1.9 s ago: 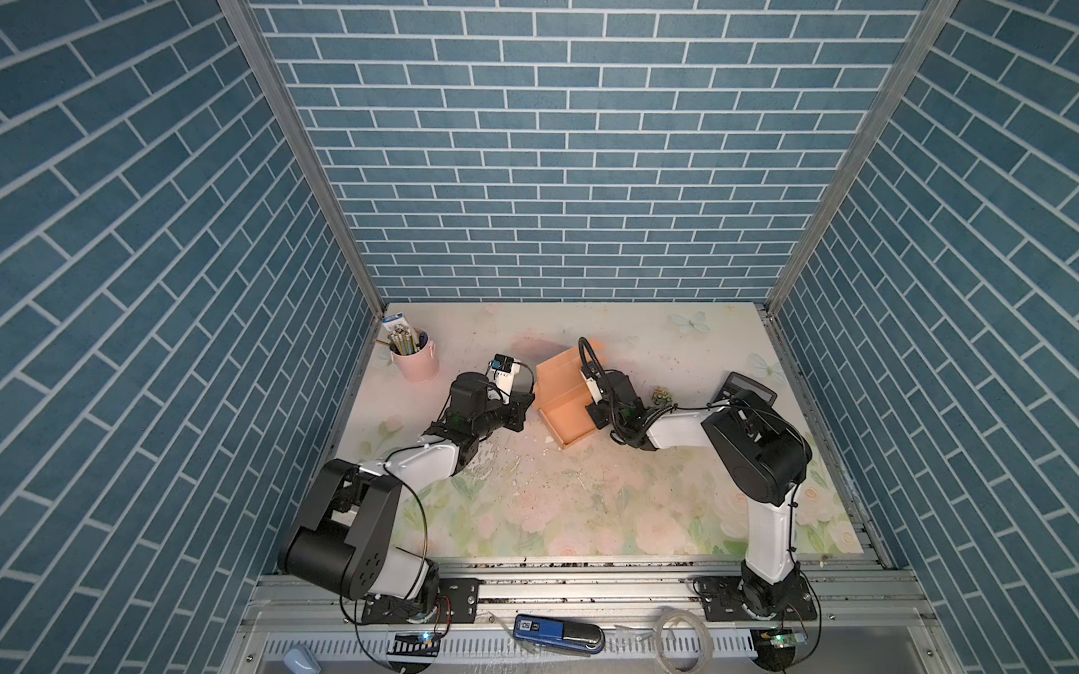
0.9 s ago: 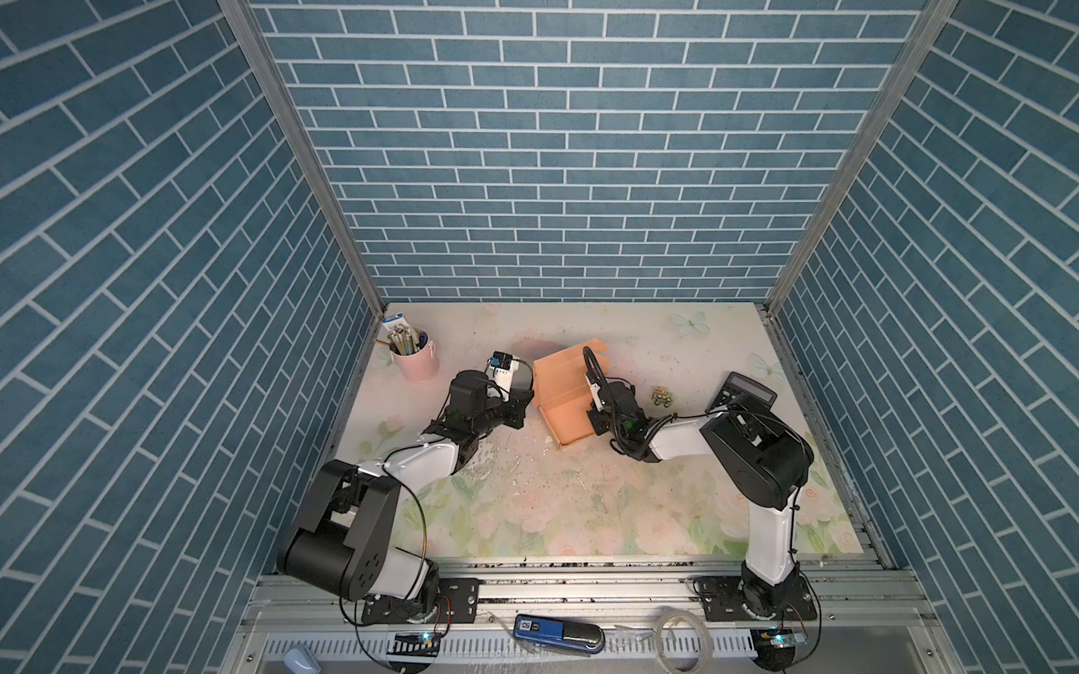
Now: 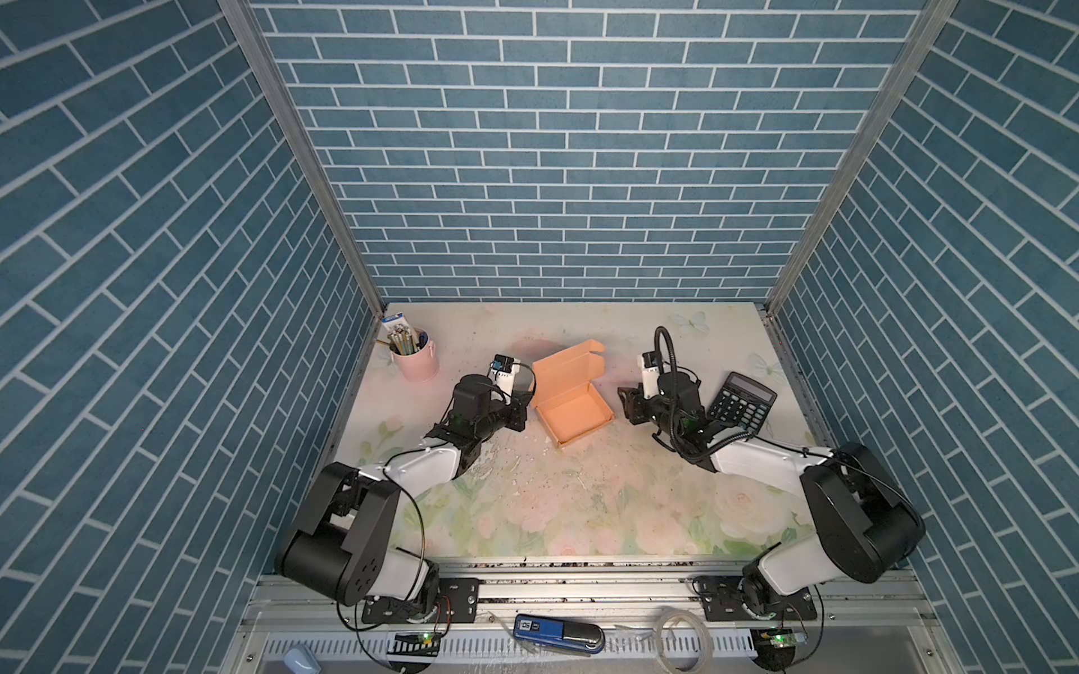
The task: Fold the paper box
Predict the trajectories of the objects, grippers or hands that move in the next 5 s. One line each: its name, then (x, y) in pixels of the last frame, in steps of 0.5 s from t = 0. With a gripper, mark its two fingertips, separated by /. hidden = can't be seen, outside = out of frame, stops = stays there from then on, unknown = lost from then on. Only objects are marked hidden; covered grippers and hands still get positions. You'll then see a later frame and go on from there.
small green and yellow toy: hidden hidden (663, 398) (663, 398) (663, 398) (664, 401) (647, 399) hidden hidden hidden (586, 422)
robot's right gripper: (620, 390)/(639, 386) (662, 381)/(684, 386) (659, 386)/(681, 392) (653, 389)/(675, 395) (655, 392)/(672, 396) (655, 394)/(671, 399) (636, 393)/(653, 396) (606, 386)/(624, 387) (579, 409)/(596, 408) (572, 414)/(595, 412) (595, 397)/(620, 394)

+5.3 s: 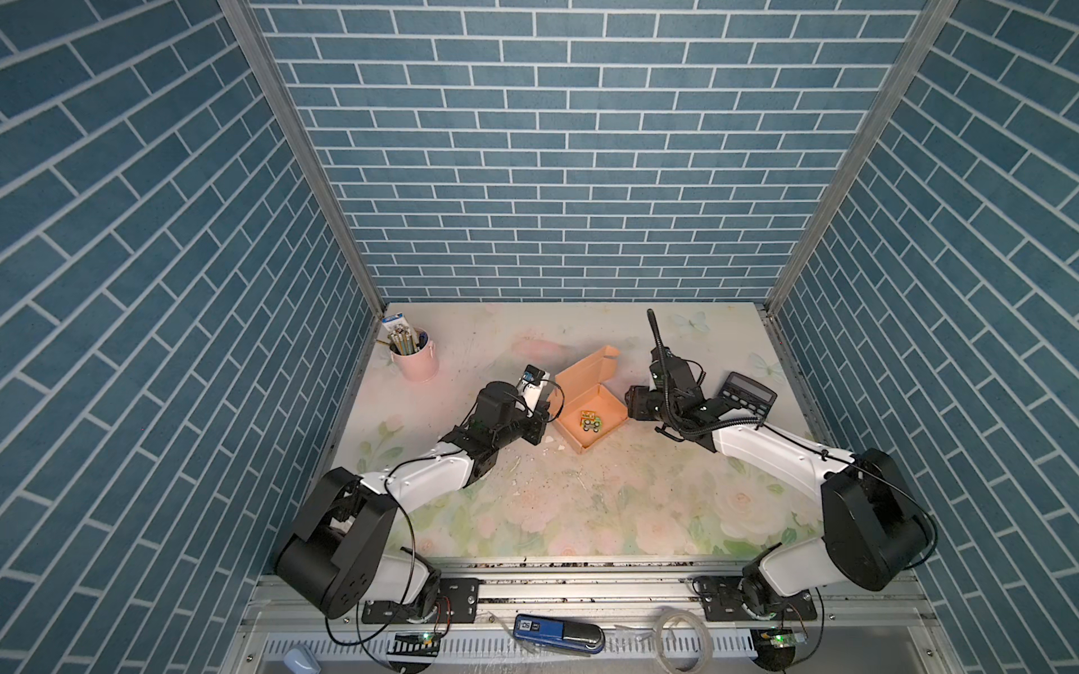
orange paper box: (587, 401) (585, 401) (584, 397) (582, 394) (576, 389) (569, 386) (568, 386) (568, 389) stops
small green and yellow toy: (590, 421) (587, 421) (583, 419) (579, 415) (574, 412) (565, 410) (565, 407) (563, 409) (563, 412) stops
robot's left gripper: (548, 405)/(549, 405) (545, 403)/(545, 404) (543, 398)/(543, 398) (544, 389)/(544, 389) (540, 383)/(540, 384) (536, 378)/(537, 378) (538, 374)/(538, 374) (538, 382)/(538, 383) (539, 387)/(539, 387) stops
robot's right gripper: (626, 396)/(650, 397) (620, 373)/(639, 370) (608, 367)/(622, 360) (610, 366)/(614, 364) (602, 371)/(602, 371) (595, 370)/(596, 369) (595, 367)/(595, 367) (597, 379)/(597, 379) stops

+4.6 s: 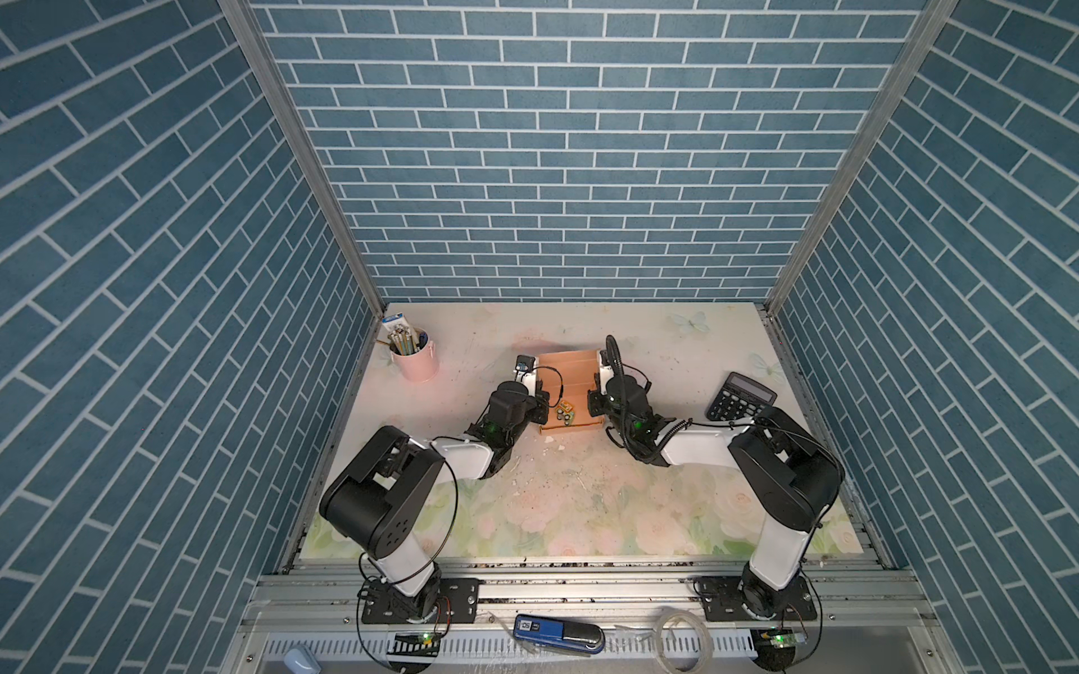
orange paper box: (568, 389) (568, 397) (566, 407) (565, 417) (565, 426) (563, 430) (558, 417) (553, 404) stops
small green and yellow toy: (565, 413) (565, 419) (563, 424) (561, 430) (558, 433) (560, 438) (555, 426) (549, 414) hidden (543, 413) (545, 413)
robot's left gripper: (542, 384)/(542, 384) (542, 392)/(542, 392) (540, 401)/(540, 401) (536, 415)/(538, 415) (533, 428)/(536, 429) (513, 439)/(521, 441) (492, 417)/(500, 416) (491, 406)/(501, 405) (495, 397)/(506, 396) (501, 389)/(512, 388) (507, 376)/(518, 375)
robot's right gripper: (595, 376)/(595, 376) (596, 386)/(597, 386) (594, 396)/(595, 396) (595, 408)/(595, 408) (596, 419)/(597, 419) (595, 424)/(595, 423) (582, 417)/(582, 417) (571, 411)/(580, 405) (578, 429)/(589, 420) (572, 421)/(584, 411) (577, 419)/(590, 409)

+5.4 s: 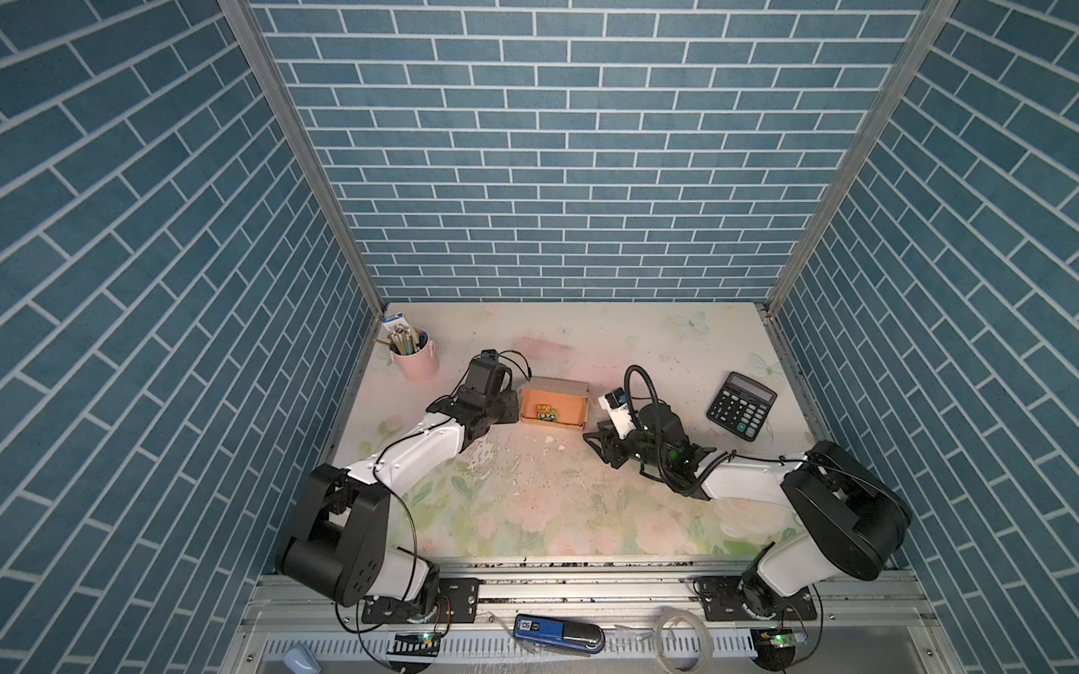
orange paper box: (553, 403) (553, 403) (553, 403) (555, 404) (555, 404) (555, 404) (557, 403) (567, 398) (587, 393) stops
robot's left gripper: (501, 402)/(513, 401) (490, 402)/(502, 401) (512, 360)/(524, 359) (528, 378)/(538, 377) (534, 392)/(544, 392) (518, 381)/(531, 381) (504, 405)/(516, 404) (523, 397)/(535, 397) (541, 393)/(553, 393) (531, 396)/(544, 395) (541, 401)/(554, 398)
robot's right gripper: (585, 436)/(598, 426) (588, 402)/(600, 395) (576, 376)/(588, 373) (576, 396)/(587, 394) (577, 401)/(588, 400) (594, 394)/(605, 394) (602, 396)/(613, 398) (597, 394)/(606, 396) (617, 382)/(627, 385) (640, 387)/(650, 391) (628, 389)/(639, 393)

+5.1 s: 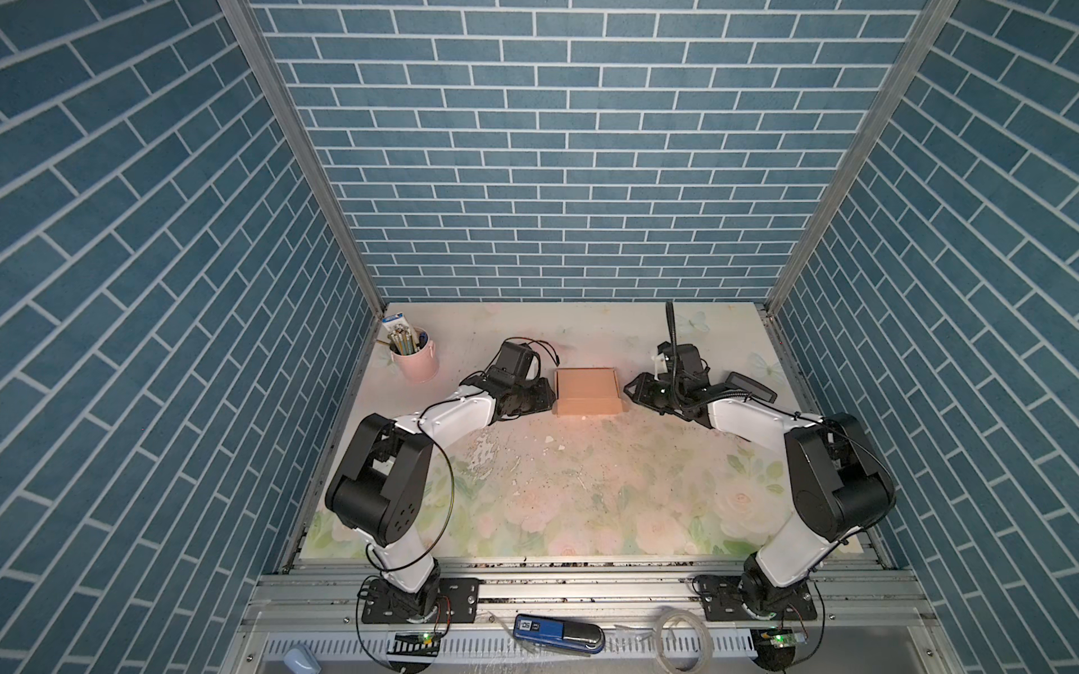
robot's left gripper: (543, 401)/(555, 398) (548, 401)/(560, 398) (551, 403)/(564, 401) (559, 407)/(571, 404) (559, 407)/(572, 405) (560, 410)/(572, 407) (561, 414)/(572, 412) (560, 417)/(572, 414) (561, 417)/(573, 415) (556, 417)/(569, 415) (555, 384)/(570, 384)
robot's right gripper: (625, 389)/(635, 394) (615, 394)/(625, 398) (615, 404)/(626, 408) (611, 400)/(620, 405) (612, 401)/(620, 405) (613, 405)/(621, 409) (614, 410)/(621, 414) (613, 404)/(618, 406) (612, 400)/(620, 402) (616, 396)/(625, 399) (622, 400)/(629, 402)

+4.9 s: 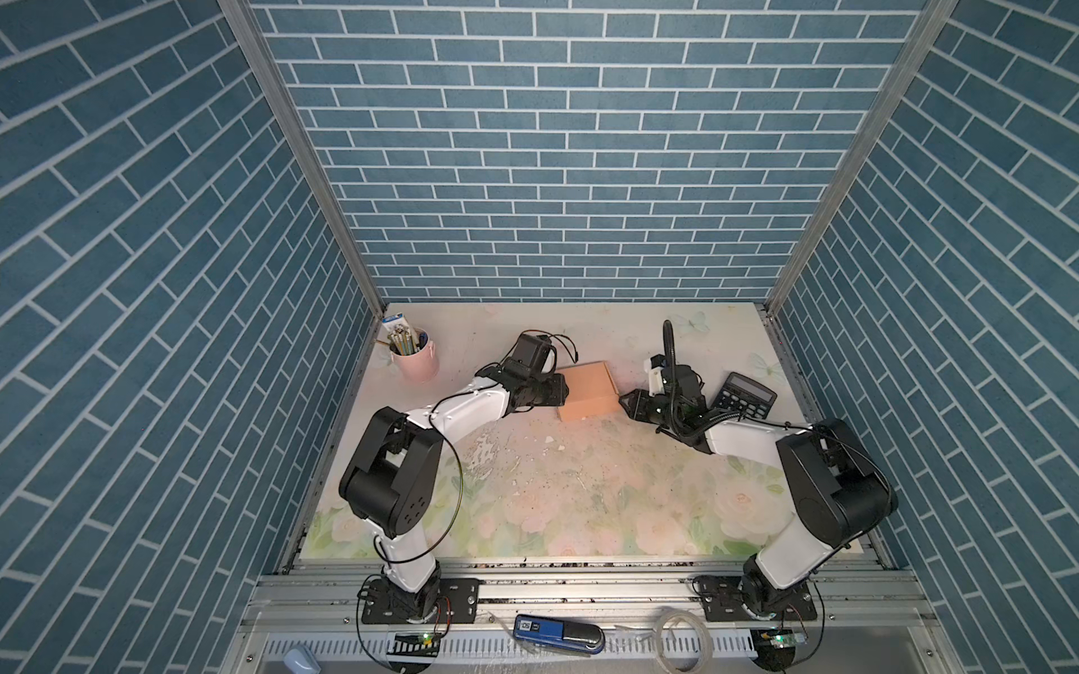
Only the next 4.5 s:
robot's left gripper: (553, 392)/(568, 392) (570, 377)/(584, 379) (581, 377)/(594, 380) (585, 375)/(597, 379) (586, 375)/(597, 379) (575, 356)/(593, 358) (543, 415)/(563, 412) (551, 422)/(569, 419) (556, 418)/(573, 414) (559, 418)/(573, 414)

